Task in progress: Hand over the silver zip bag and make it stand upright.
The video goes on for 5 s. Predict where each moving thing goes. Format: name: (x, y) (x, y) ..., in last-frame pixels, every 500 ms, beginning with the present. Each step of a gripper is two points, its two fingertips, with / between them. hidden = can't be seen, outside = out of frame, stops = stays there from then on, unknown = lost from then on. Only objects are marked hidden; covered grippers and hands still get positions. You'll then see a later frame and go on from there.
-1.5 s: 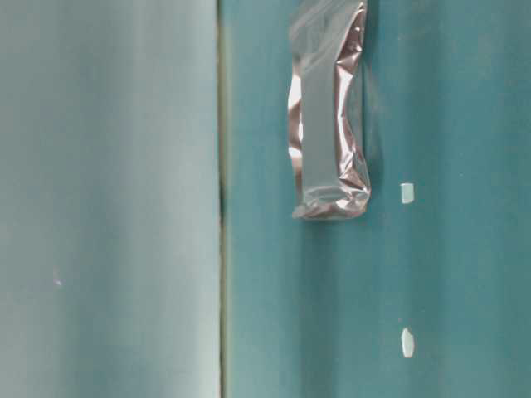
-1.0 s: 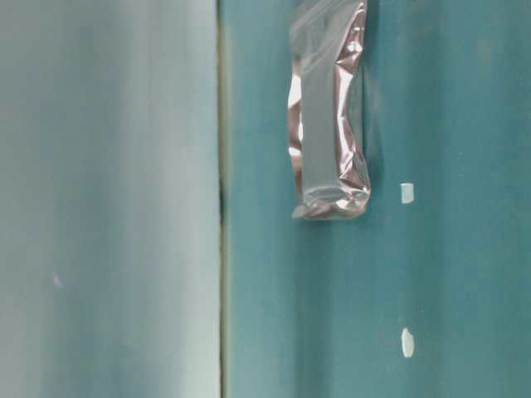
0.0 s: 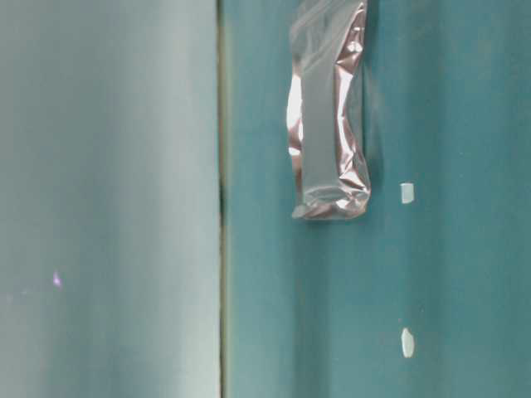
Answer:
silver zip bag: (329, 103) (329, 103) (329, 103) (329, 103) (329, 103) (329, 103) (330, 117) (328, 122) (309, 134) (259, 146) (225, 88)
left gripper: outside outside outside outside (284, 12)/(299, 0) (299, 46)/(315, 0) (304, 70)/(319, 17) (304, 61)/(313, 32) (262, 65)/(265, 57) (174, 99)/(177, 91) (130, 81)/(131, 75)

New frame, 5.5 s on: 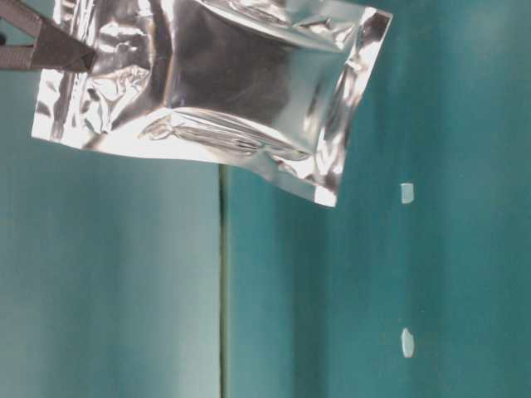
silver zip bag: (207, 75) (215, 116) (225, 148) (237, 174) (255, 176) (256, 177) (256, 177) (256, 177) (257, 179) stops
left gripper: (93, 59)/(93, 58) (110, 116)/(110, 116) (125, 158)/(125, 158) (138, 188)/(138, 188) (157, 191)/(157, 191) (159, 192)/(159, 192) (161, 192)/(161, 192) (163, 193)/(163, 193) (164, 197)/(164, 197) (167, 199)/(167, 199) (168, 201)/(168, 201)
right gripper: outside outside outside outside outside outside outside (222, 347)/(209, 329) (314, 284)/(292, 279) (352, 208)/(321, 212) (355, 164)/(334, 164)

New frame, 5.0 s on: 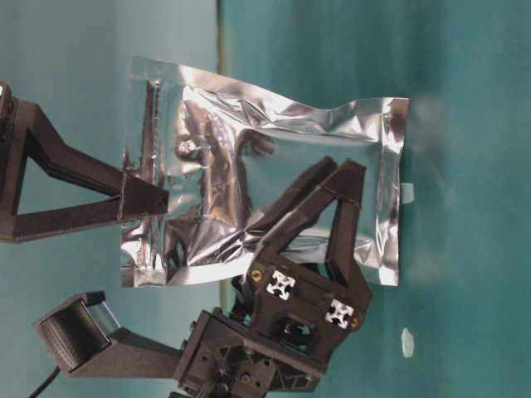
left gripper: (168, 201)/(168, 201) (169, 201)/(169, 201) (172, 201)/(171, 201) (181, 184)/(169, 187) (129, 154)/(117, 153) (62, 120)/(52, 114) (7, 92)/(0, 83) outside outside outside outside
right gripper: (355, 163)/(334, 163) (345, 163)/(340, 165) (347, 163)/(342, 166) (347, 163)/(342, 166) (347, 164)/(342, 167) (348, 165)/(343, 168) (348, 166)/(344, 169) stops

